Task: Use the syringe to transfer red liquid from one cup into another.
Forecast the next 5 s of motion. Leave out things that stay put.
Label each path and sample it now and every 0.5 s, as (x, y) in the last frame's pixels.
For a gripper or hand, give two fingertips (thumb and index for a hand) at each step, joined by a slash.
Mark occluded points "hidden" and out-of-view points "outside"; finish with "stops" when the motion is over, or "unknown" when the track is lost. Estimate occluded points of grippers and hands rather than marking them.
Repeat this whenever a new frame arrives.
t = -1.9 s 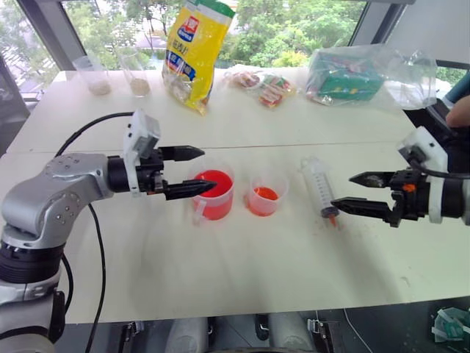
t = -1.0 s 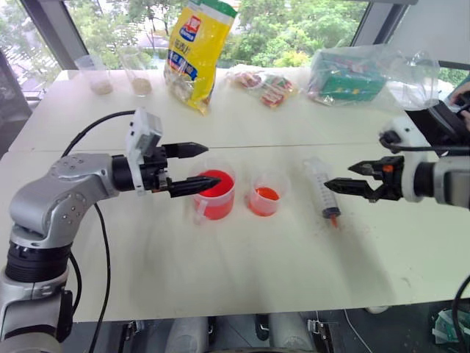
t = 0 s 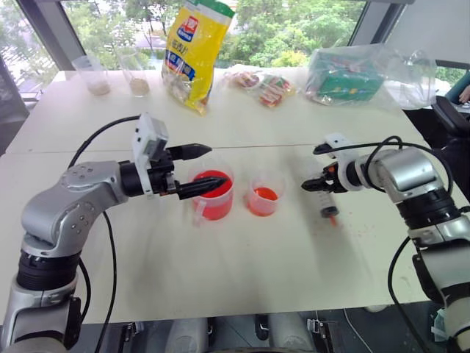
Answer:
clear plastic syringe: (321, 189) (282, 155) (243, 122) (215, 125) (213, 139) (210, 153) (210, 155) (211, 153) (211, 151) stops
left gripper: (213, 149)/(228, 179) (195, 126)/(212, 155) (178, 103)/(196, 132) (168, 90)/(186, 117) (184, 98)/(196, 118) (200, 106)/(207, 120) (208, 112)/(212, 117) (211, 108)/(214, 112) (209, 103)/(214, 107) (208, 99)/(213, 102) (205, 96)/(209, 102)
right gripper: (316, 179)/(300, 186) (280, 144)/(262, 153) (244, 110)/(224, 119) (218, 114)/(197, 124) (214, 126)/(195, 139) (211, 138)/(193, 154) stops
human hand on the left: (466, 99)/(460, 101) outside outside outside outside outside outside outside (445, 96)/(431, 101) (443, 91)/(429, 96) outside

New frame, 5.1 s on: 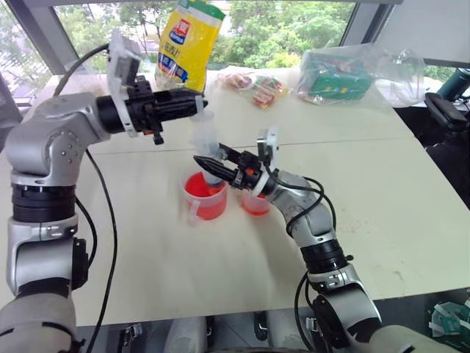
clear plastic syringe: (207, 150) (209, 136) (227, 126) (250, 133) (265, 139) (264, 140) (265, 140) (264, 140) (261, 146) (261, 151) (268, 146)
left gripper: (204, 96)/(209, 102) (170, 99)/(187, 128) (200, 96)/(213, 127) (238, 85)/(247, 120) (267, 79)/(272, 117) (271, 89)/(277, 125) (266, 92)/(273, 124) (271, 97)/(277, 117) (268, 106)/(271, 111) (267, 115)/(269, 120) (269, 106)/(274, 124)
right gripper: (210, 141)/(193, 157) (211, 129)/(192, 140) (230, 119)/(209, 129) (254, 125)/(233, 135) (268, 130)/(247, 140) (267, 131)/(246, 141) (267, 131)/(247, 141) (267, 131)/(247, 141) (264, 134)/(244, 145) (264, 136)/(245, 147) (271, 132)/(251, 142)

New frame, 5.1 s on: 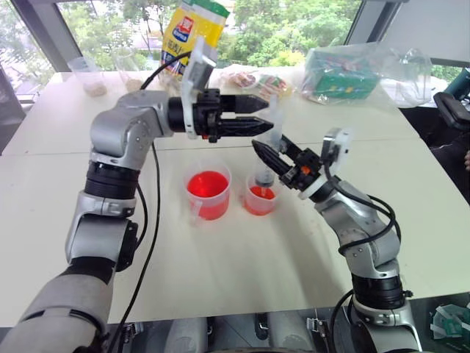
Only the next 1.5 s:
clear plastic syringe: (269, 145) (286, 155) (307, 170) (328, 185)
left gripper: (269, 104)/(275, 125) (250, 107)/(260, 135) (234, 120)/(245, 149) (218, 132)/(231, 163)
right gripper: (272, 131)/(252, 140) (285, 142)/(268, 148) (302, 158)/(290, 161) (319, 174)/(311, 174)

